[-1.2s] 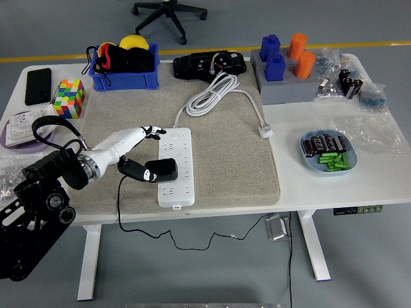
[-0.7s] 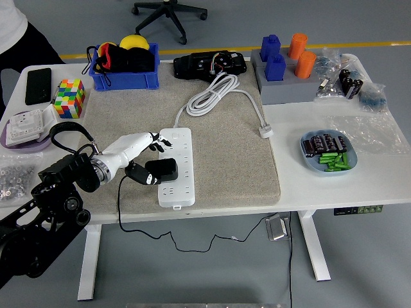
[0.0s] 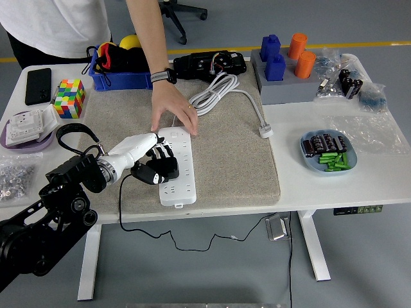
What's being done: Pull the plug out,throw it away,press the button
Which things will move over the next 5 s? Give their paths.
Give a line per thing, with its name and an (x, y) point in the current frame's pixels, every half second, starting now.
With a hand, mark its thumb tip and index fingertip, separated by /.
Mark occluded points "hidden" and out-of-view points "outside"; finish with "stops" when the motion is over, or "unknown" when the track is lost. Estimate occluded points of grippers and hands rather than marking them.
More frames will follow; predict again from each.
black power adapter plug: (162, 169) (166, 158) (134, 151) (124, 156) (123, 160) stops
left white and black robot hand: (167, 180)/(173, 157) (171, 170)/(175, 147) (140, 161)/(141, 138) (133, 161)/(134, 128) (143, 157)/(144, 114) (163, 140)/(167, 110) (170, 126)/(179, 123) (170, 128)/(179, 132) (167, 131)/(177, 135) (167, 132)/(176, 134) (144, 120)/(148, 111)
human hand with wristwatch on the right: (153, 131)/(193, 134) (158, 127)/(191, 139) (169, 123)/(191, 133) (172, 123)/(190, 130) (172, 122)/(190, 129) (172, 122)/(191, 129) (172, 122)/(190, 128) (172, 121)/(188, 128) (173, 121)/(188, 128) (173, 121)/(188, 128) outside

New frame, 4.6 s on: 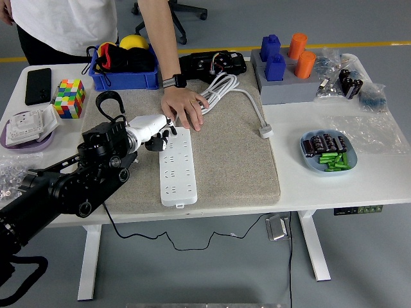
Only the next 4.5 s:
left white and black robot hand: (167, 132)/(176, 134) (138, 117)/(141, 105) (109, 108)/(107, 82) (89, 119)/(79, 86) (90, 119)/(79, 86) (88, 114)/(76, 83) (88, 113)/(75, 84) (87, 115)/(74, 86) (85, 116)/(71, 87) (83, 116)/(70, 88)

